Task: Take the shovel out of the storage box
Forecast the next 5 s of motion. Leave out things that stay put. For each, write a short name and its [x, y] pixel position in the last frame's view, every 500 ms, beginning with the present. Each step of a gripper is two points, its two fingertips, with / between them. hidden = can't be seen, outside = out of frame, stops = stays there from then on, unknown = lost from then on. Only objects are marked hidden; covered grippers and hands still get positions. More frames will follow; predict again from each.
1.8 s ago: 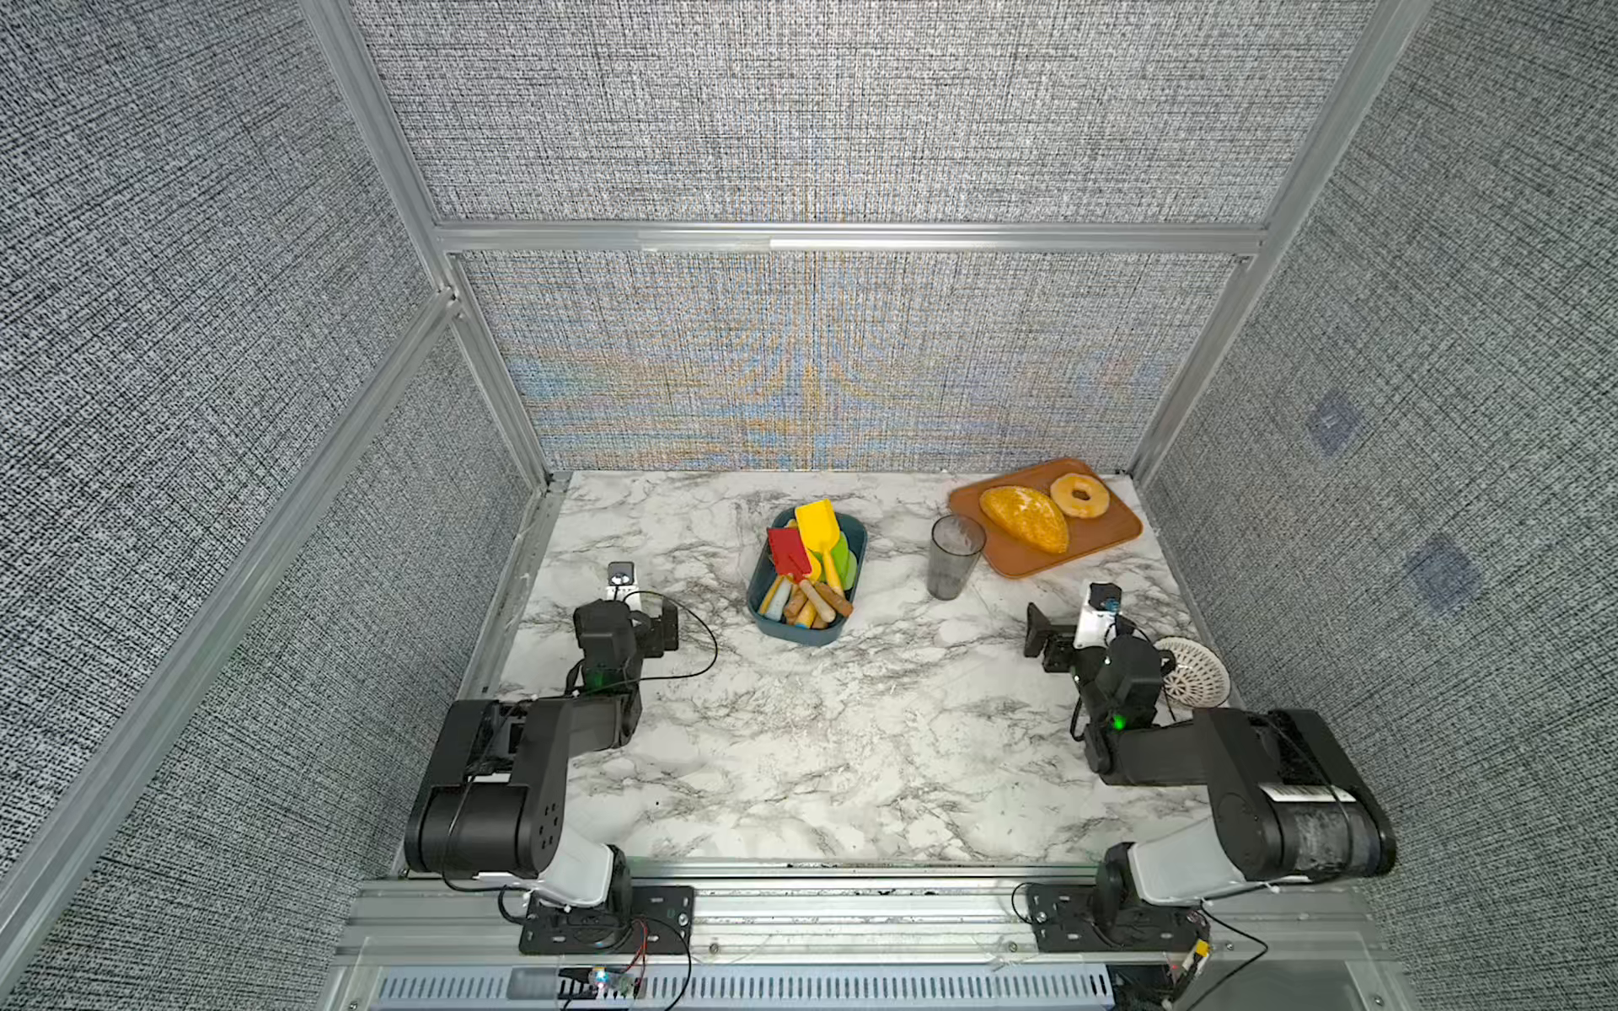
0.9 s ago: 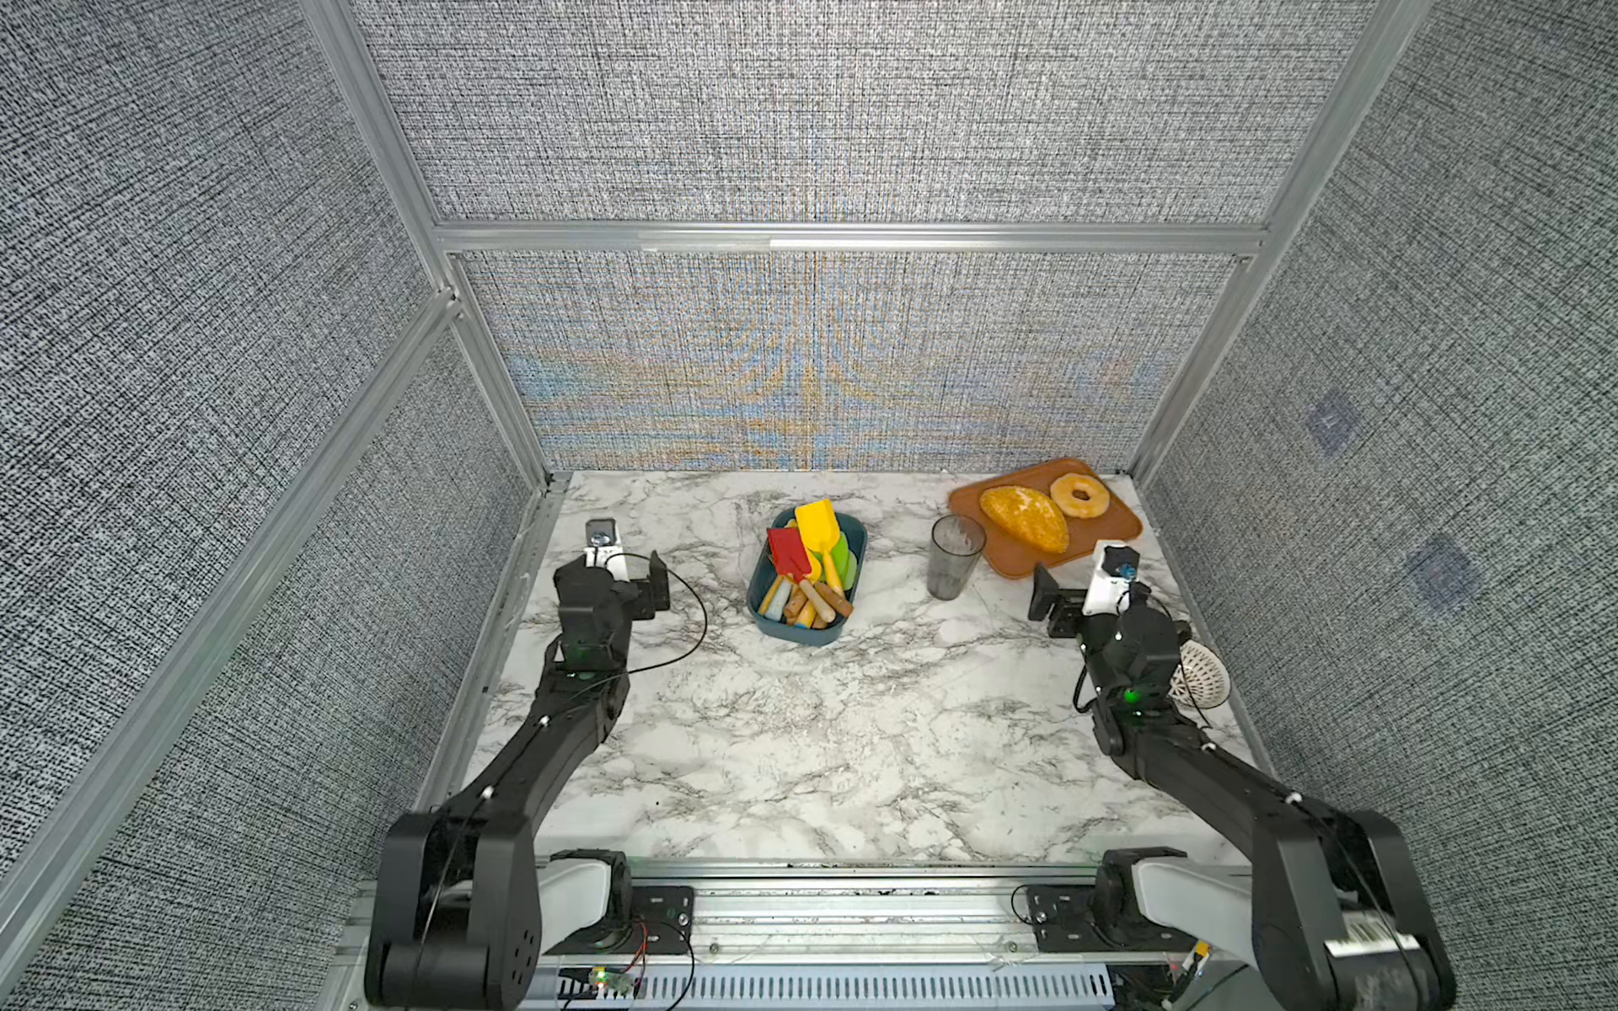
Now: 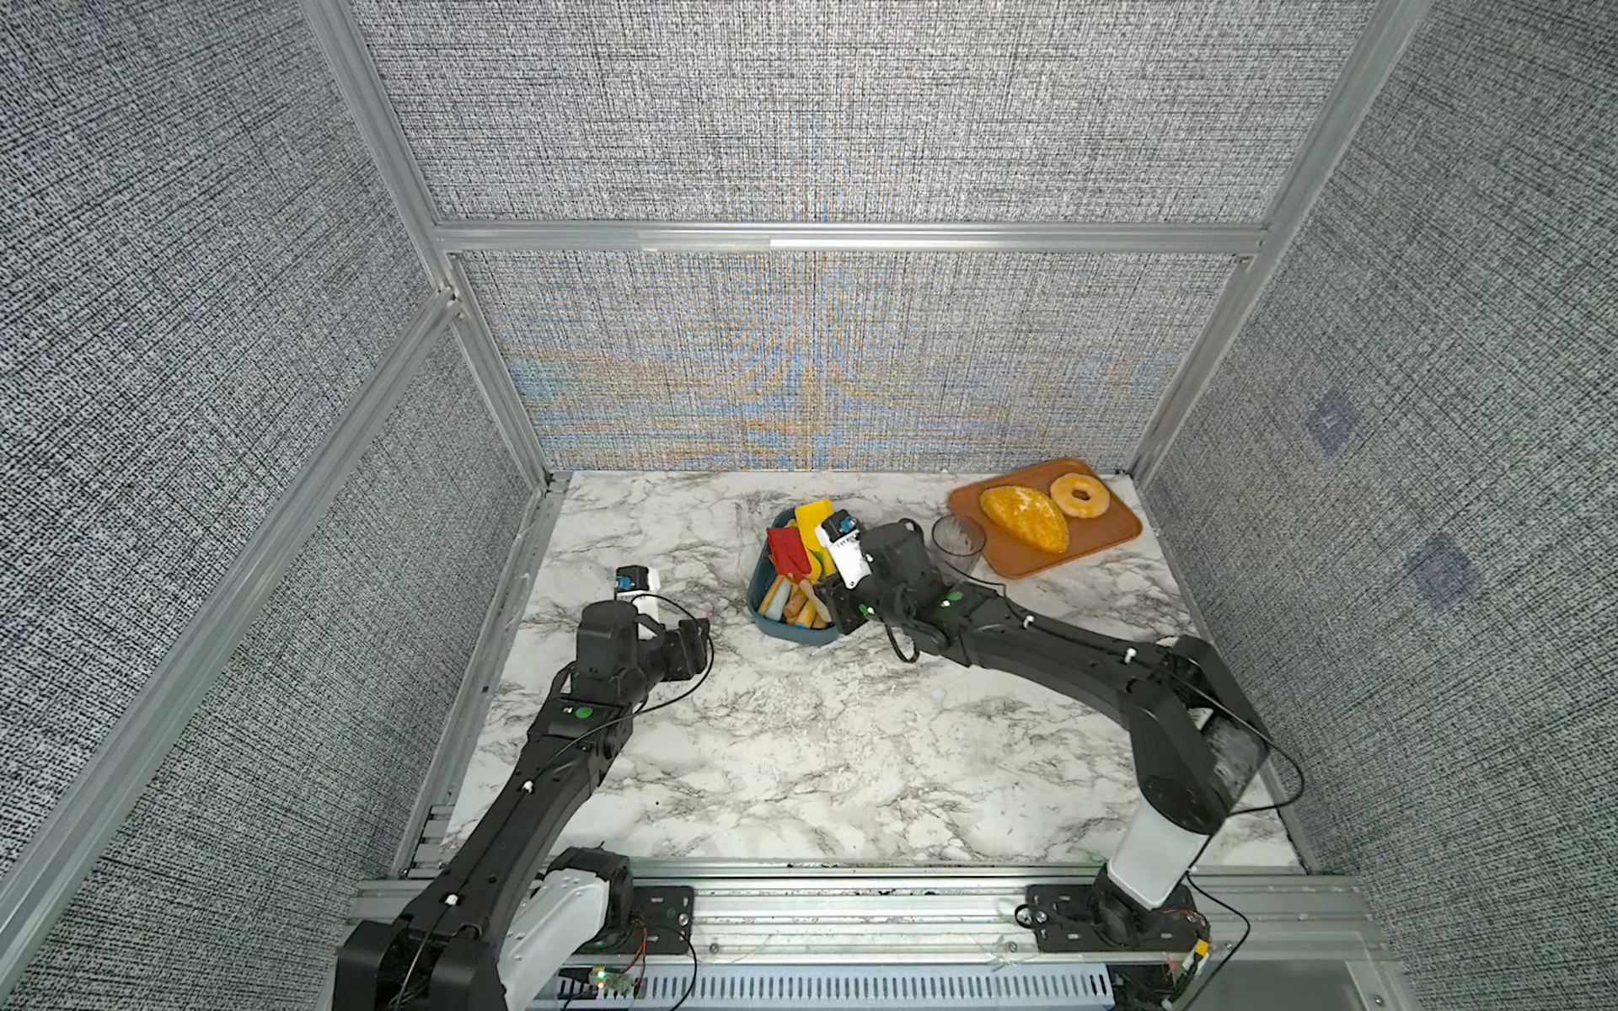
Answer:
red shovel with wooden handle: [796, 569] [795, 567] [794, 557] [791, 555] [767, 568] [732, 587] [714, 594] [707, 591] [694, 588] [642, 645] [649, 638]
robot's left gripper: [666, 628]/[707, 624] [672, 638]/[713, 635] [670, 637]/[714, 634] [673, 637]/[716, 634] [698, 626]/[733, 619] [705, 612]/[726, 599] [695, 610]/[709, 601] [697, 596]/[699, 595] [678, 586]/[681, 585] [629, 638]/[632, 638] [637, 642]/[640, 641]
robot's right gripper: [815, 588]/[827, 581] [798, 600]/[817, 589] [800, 598]/[817, 588] [813, 599]/[823, 593] [794, 613]/[806, 606] [751, 638]/[762, 630] [738, 649]/[749, 640] [731, 654]/[755, 637] [790, 657]/[827, 634] [794, 650]/[830, 629] [783, 643]/[819, 622]

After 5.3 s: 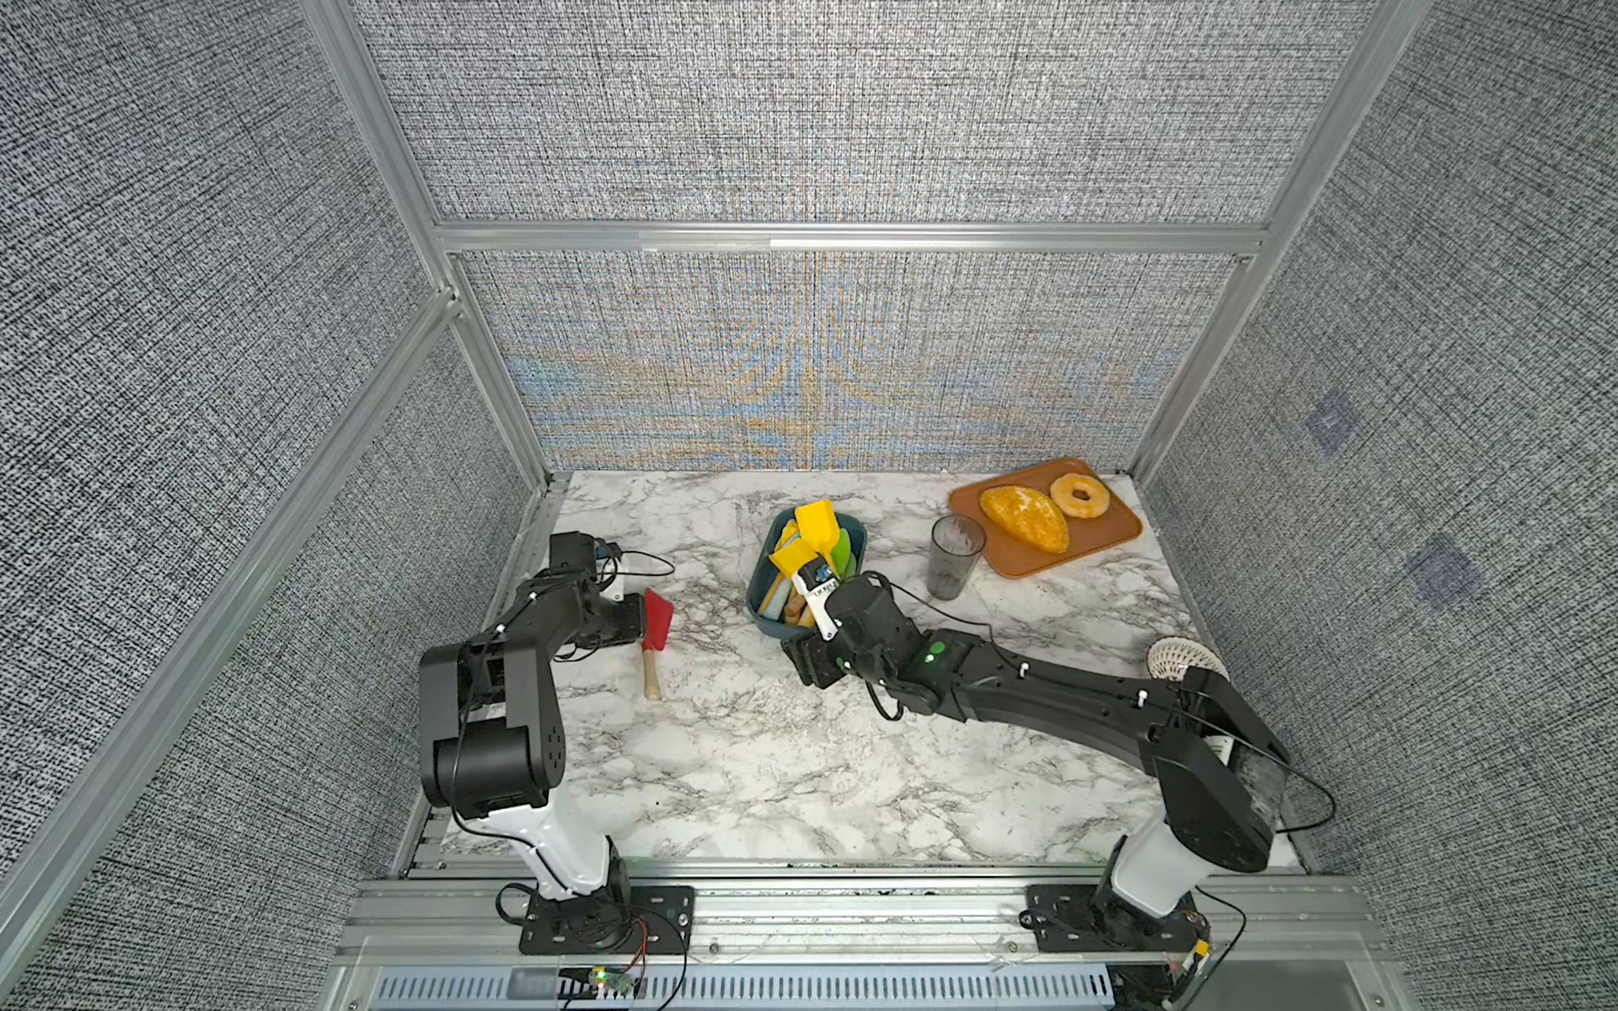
yellow shovel with wooden handle: [812, 574] [812, 574] [812, 574] [812, 574] [767, 598] [722, 622] [703, 638] [694, 651] [683, 660] stops
robot's left gripper: [639, 637]/[641, 636] [614, 663]/[631, 660] [631, 613]/[670, 612] [663, 603]/[698, 602] [661, 614]/[695, 609] [622, 627]/[659, 615] [615, 633]/[653, 619] [618, 634]/[655, 621] [619, 635]/[657, 622] [648, 634]/[683, 626] [698, 631]/[731, 630]
robot's right gripper: [784, 643]/[820, 622] [800, 629]/[840, 609] [815, 595]/[853, 581] [827, 594]/[842, 587] [829, 598]/[840, 592] [742, 650]/[754, 645] [709, 668]/[720, 666] [699, 677]/[710, 678] [671, 690]/[693, 688] [732, 636]/[760, 631] [810, 559]/[836, 557]

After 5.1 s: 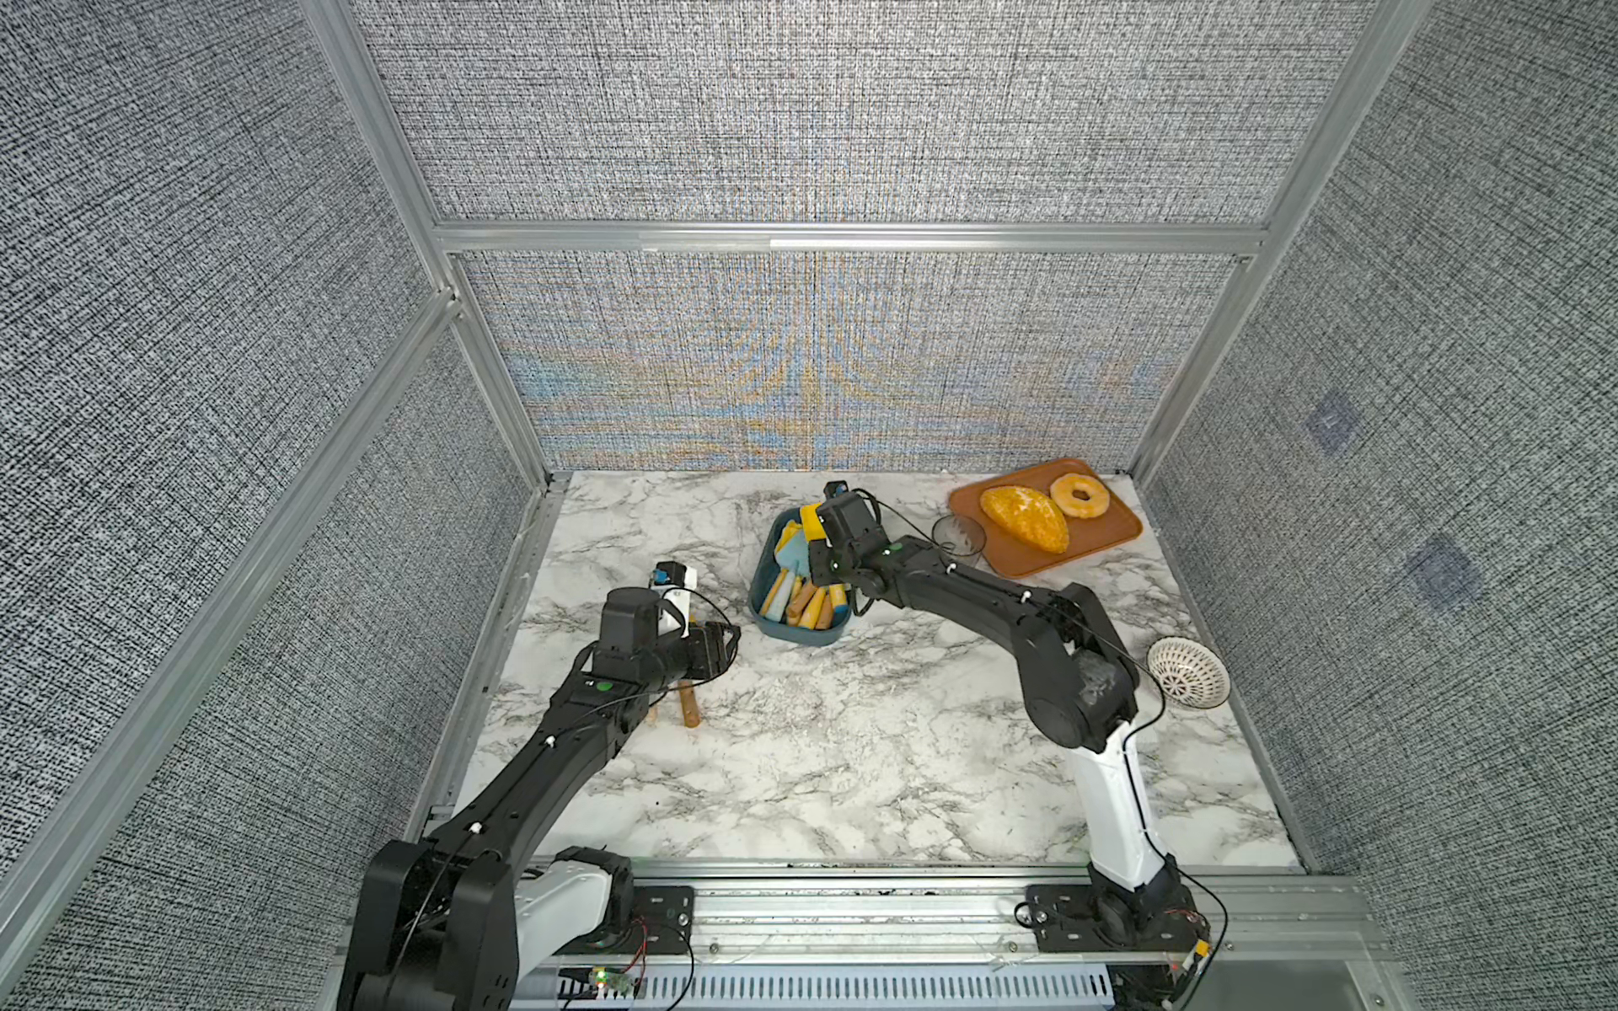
yellow shovel with blue-tipped yellow handle: [827, 543] [825, 551] [824, 546] [812, 564] [792, 603] [777, 622] [775, 624] [775, 626] [768, 632] [753, 648] [736, 664]
robot's left gripper: [705, 631]/[738, 632] [709, 629]/[742, 630] [710, 626]/[742, 628] [713, 611]/[745, 608] [734, 606]/[763, 601] [739, 598]/[759, 595] [728, 603]/[755, 598] [728, 605]/[755, 600] [745, 594]/[747, 593] [717, 624]/[719, 623] [711, 629]/[713, 629]
robot's right gripper: [815, 554]/[839, 551] [820, 560]/[839, 556] [825, 559]/[835, 557] [821, 568]/[831, 566] [787, 620]/[797, 616] [774, 639]/[784, 635] [776, 640]/[785, 636] [773, 640]/[783, 636] [773, 645]/[784, 640] [816, 637]/[848, 628] [827, 640]/[860, 631]

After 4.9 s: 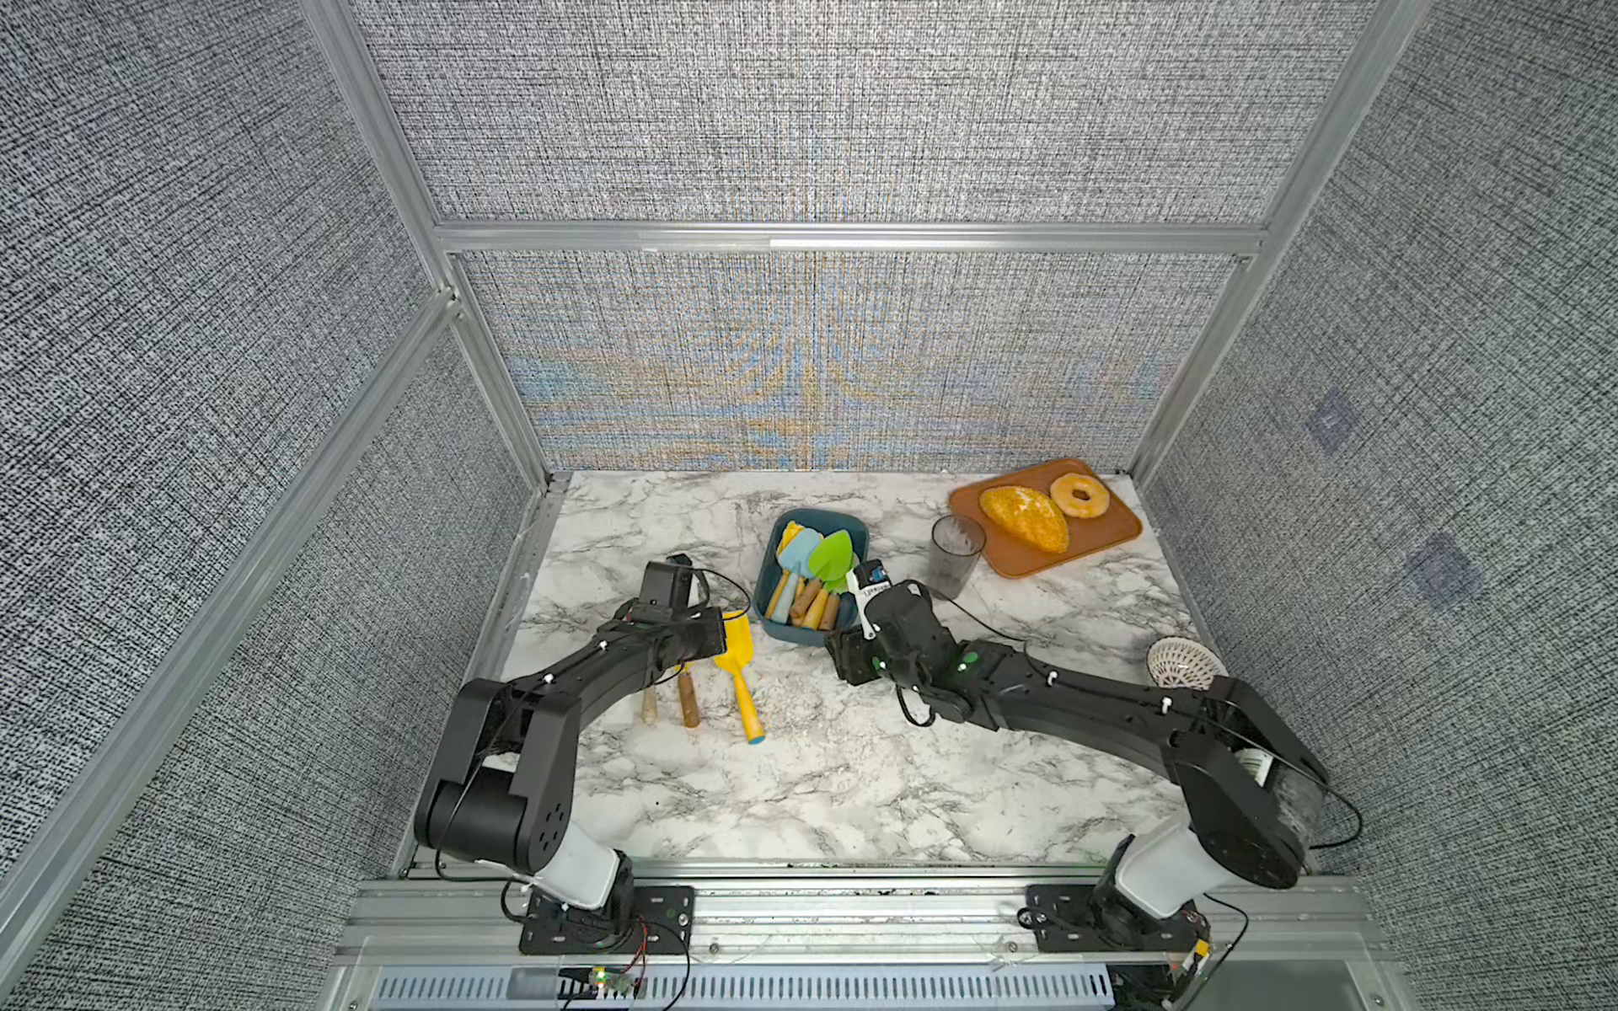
green shovel with wooden handle: [819, 571] [819, 571] [819, 571] [819, 571] [819, 571] [819, 571] [815, 571] [802, 561] [782, 564] [748, 624] [746, 641]
robot's left gripper: [713, 632]/[715, 632] [706, 616]/[708, 616] [692, 620]/[702, 618] [686, 602]/[712, 597] [690, 614]/[716, 612] [681, 618]/[709, 615] [686, 624]/[714, 622] [686, 624]/[714, 622] [684, 633]/[712, 630] stops
robot's right gripper: [826, 639]/[859, 630] [827, 640]/[860, 631] [825, 637]/[861, 628] [810, 592]/[844, 584] [794, 584]/[823, 580] [790, 579]/[815, 580] [792, 597]/[815, 599] [799, 597]/[811, 598] [782, 597]/[795, 595] [751, 681]/[764, 676] [754, 685]/[767, 681]

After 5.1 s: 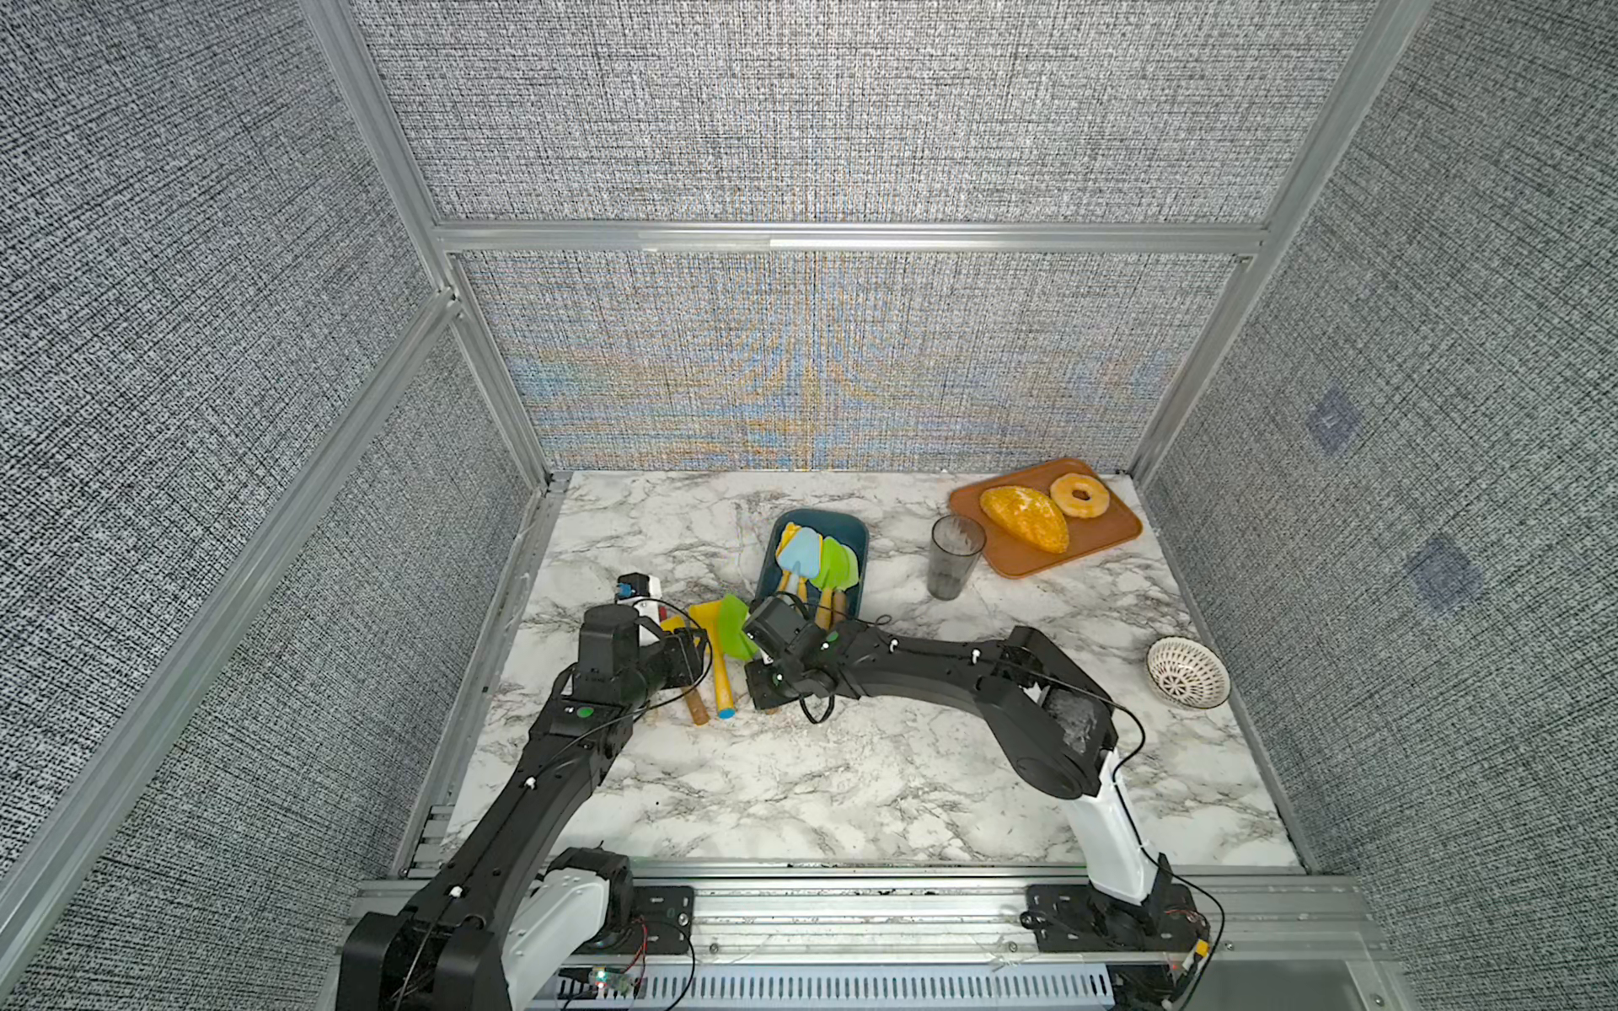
robot's left gripper: [676, 639]/[705, 634] [676, 640]/[705, 635] [677, 640]/[706, 635] [686, 638]/[714, 634] [687, 638]/[715, 635] [687, 639]/[715, 636] [687, 640]/[715, 636] [688, 639]/[715, 636] [687, 638]/[715, 635] [691, 636]/[718, 632] [705, 618]/[731, 614]
robot's right gripper: [754, 687]/[766, 684] [742, 685]/[766, 679] [760, 643]/[791, 635] [801, 591]/[826, 589] [780, 597]/[805, 597] [771, 589]/[794, 590] [782, 589]/[790, 589] [774, 583]/[797, 585] [768, 587]/[789, 587] [782, 584]/[793, 583] [794, 571]/[806, 570]

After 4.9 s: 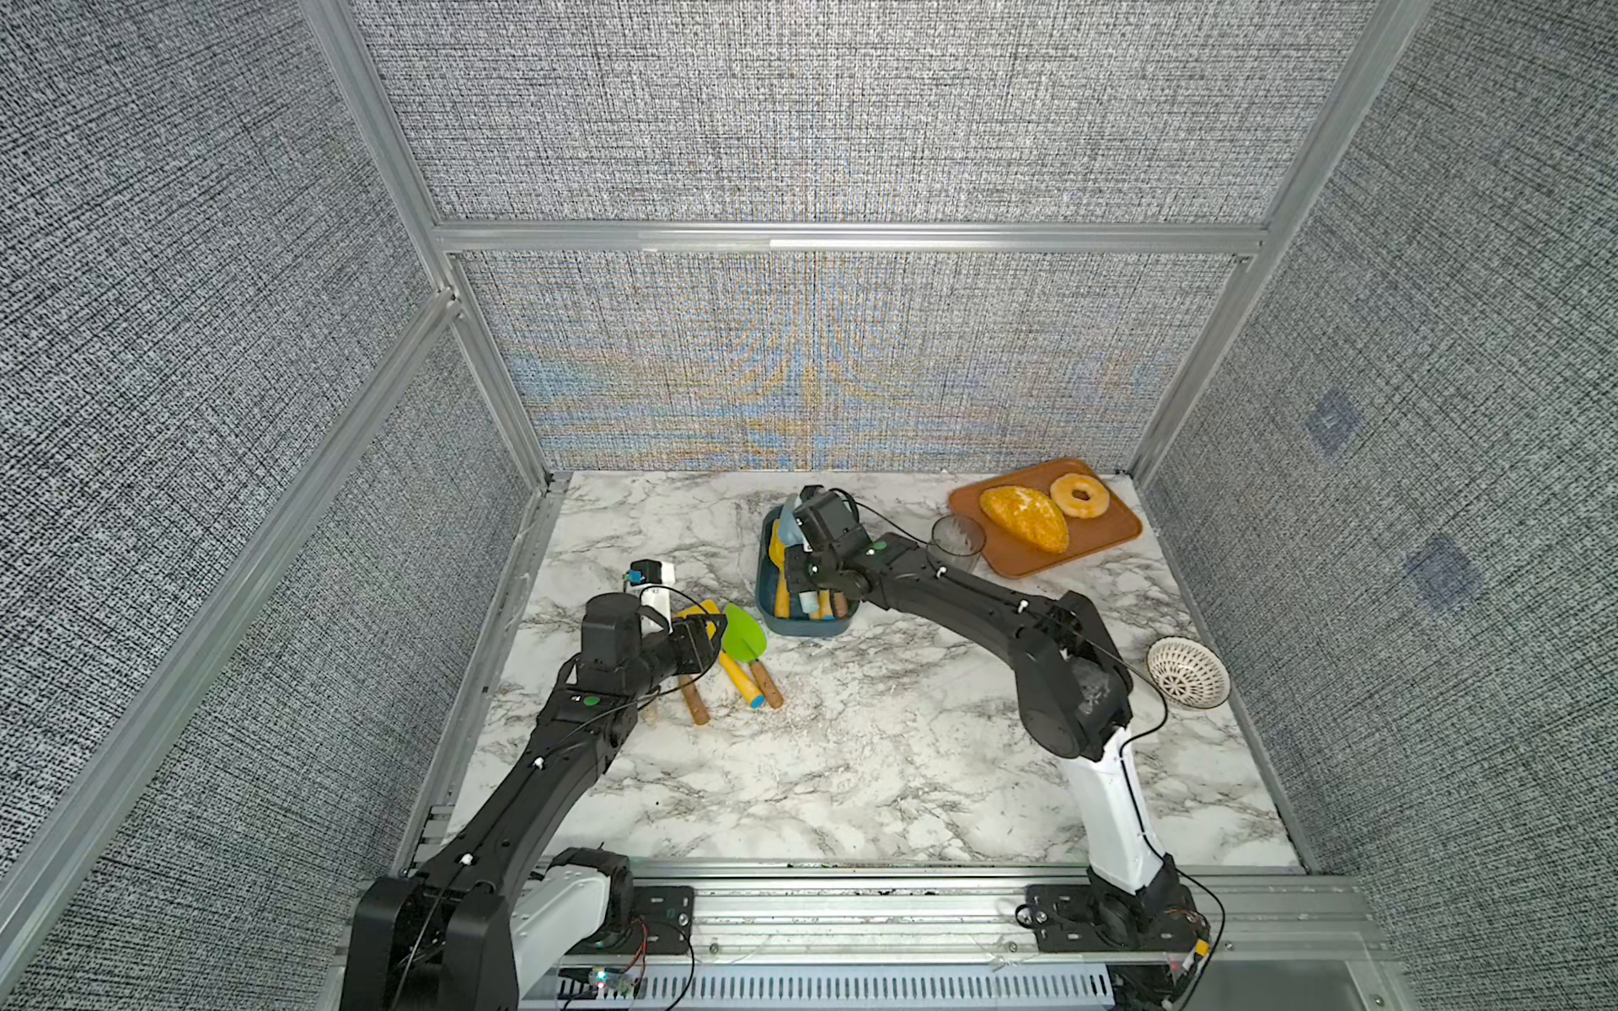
light blue shovel: [799, 551] [797, 574] [788, 595] [784, 610] [790, 630] [794, 666] [799, 681] stops
robot's left gripper: [699, 623]/[725, 619] [728, 581]/[749, 577] [741, 577]/[762, 572] [757, 580]/[763, 579] [769, 603]/[771, 603] [781, 646]/[783, 646] [783, 659]/[785, 658] [779, 654]/[781, 654] [774, 659]/[785, 657] [766, 650]/[786, 647] [756, 655]/[779, 653]
robot's right gripper: [791, 565]/[803, 564] [792, 602]/[804, 599] [775, 619]/[787, 615] [771, 630]/[783, 625] [793, 652]/[827, 642] [839, 666]/[874, 660] [851, 675]/[886, 671] [850, 671]/[886, 667] [852, 666]/[889, 662] [848, 656]/[886, 652] [841, 642]/[880, 638]

